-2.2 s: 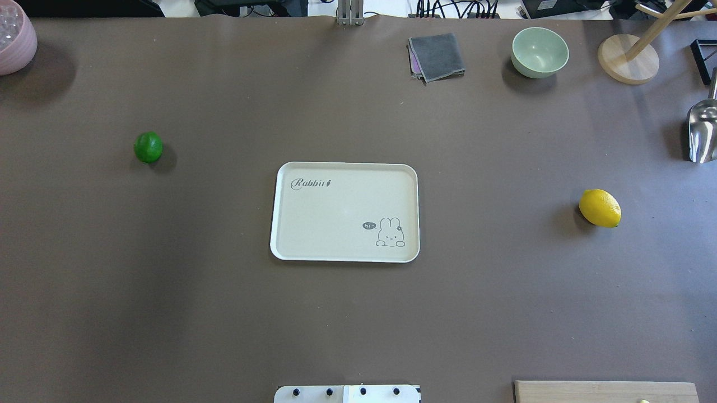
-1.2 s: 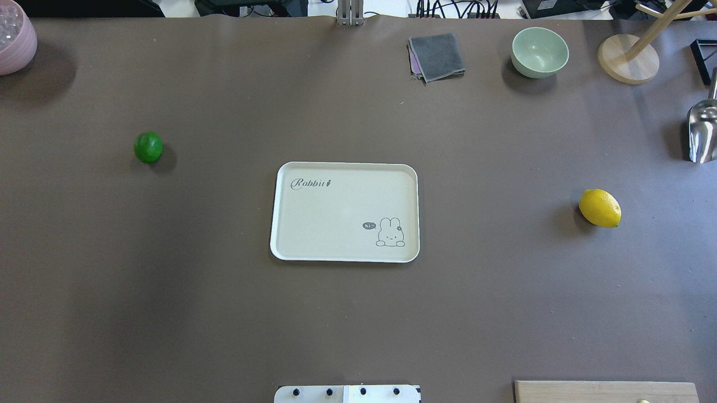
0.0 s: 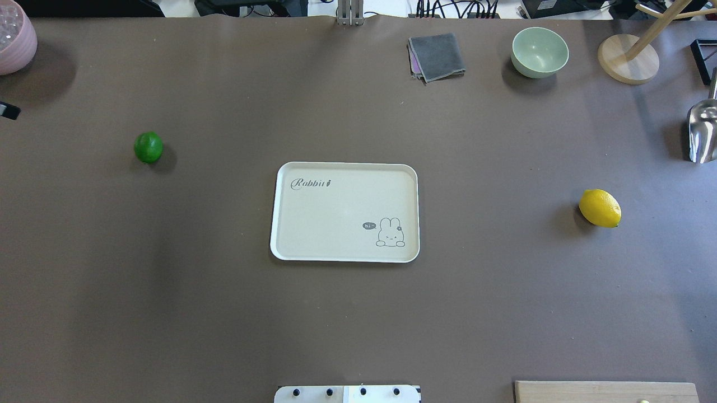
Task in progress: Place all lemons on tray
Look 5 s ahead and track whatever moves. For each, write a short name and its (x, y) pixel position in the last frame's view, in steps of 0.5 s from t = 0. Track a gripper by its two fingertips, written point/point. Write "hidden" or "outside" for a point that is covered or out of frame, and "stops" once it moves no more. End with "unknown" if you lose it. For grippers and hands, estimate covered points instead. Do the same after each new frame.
green lime: (149, 147) (149, 147) (150, 147) (151, 148) (164, 149) (194, 153) (250, 172) (290, 184) (308, 192) (311, 201) (302, 201)
robot's left gripper: outside/(21, 112) (64, 117)/(97, 134) (123, 135)/(154, 147) (134, 141)/(165, 153) (147, 146)/(163, 153) (169, 138)/(186, 143) (247, 175)/(265, 177) (288, 187)/(306, 189) (299, 192)/(320, 194) (284, 183)/(319, 187) (222, 161)/(256, 171)
robot's right gripper: outside (698, 176)/outside (676, 175)/outside (674, 174)/outside (674, 174)/outside (673, 174)/outside (669, 176)/(714, 177) (668, 177)/(713, 177) (666, 178)/(711, 178) (656, 176)/(699, 175) (617, 179)/(660, 170)

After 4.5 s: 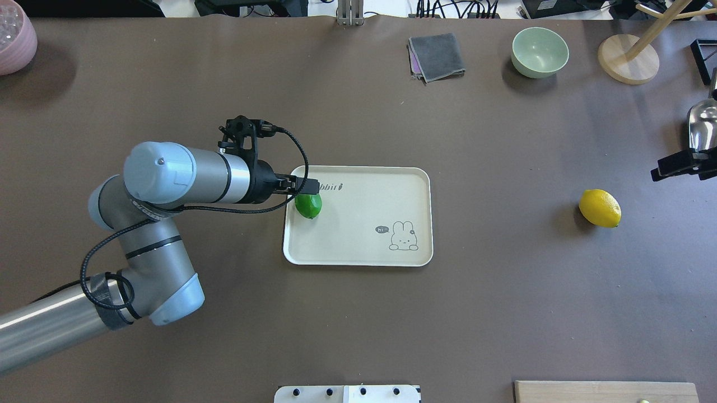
yellow lemon: (599, 208) (599, 208) (599, 208) (599, 208) (599, 208) (591, 202) (534, 199) (447, 202) (389, 201) stops
robot's left gripper: (280, 181)/(315, 185) (220, 161)/(253, 171) (213, 159)/(247, 169) (214, 159)/(247, 169) (214, 159)/(247, 170) (214, 160)/(247, 170) (215, 160)/(249, 170) (214, 160)/(248, 171) (214, 161)/(248, 171) (213, 161)/(246, 171) (168, 130)/(201, 142)
robot's right gripper: (654, 176)/(697, 175) (614, 179)/(658, 170) (592, 201)/(628, 179) (598, 217)/(631, 191) (591, 224)/(620, 199) (585, 217)/(607, 200) (524, 205)/(551, 198) (424, 210)/(453, 215) (371, 198)/(405, 207) (384, 176)/(427, 186) (494, 153)/(539, 153)

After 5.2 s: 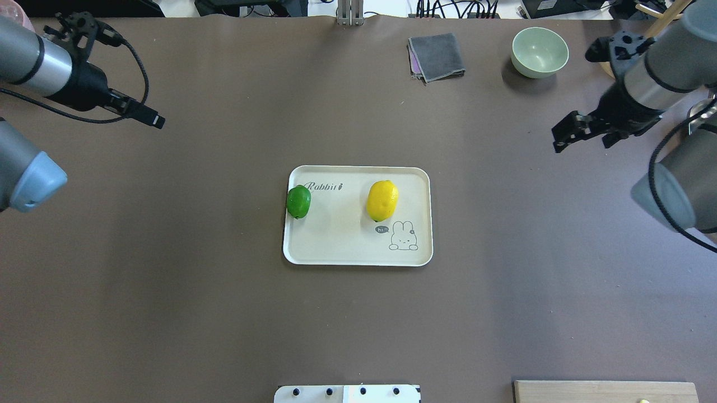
robot's left gripper: (128, 106)/(161, 121) outside/(19, 78) outside outside outside outside outside stops
robot's right gripper: (559, 149)/(604, 144) outside outside outside outside outside outside outside outside outside outside

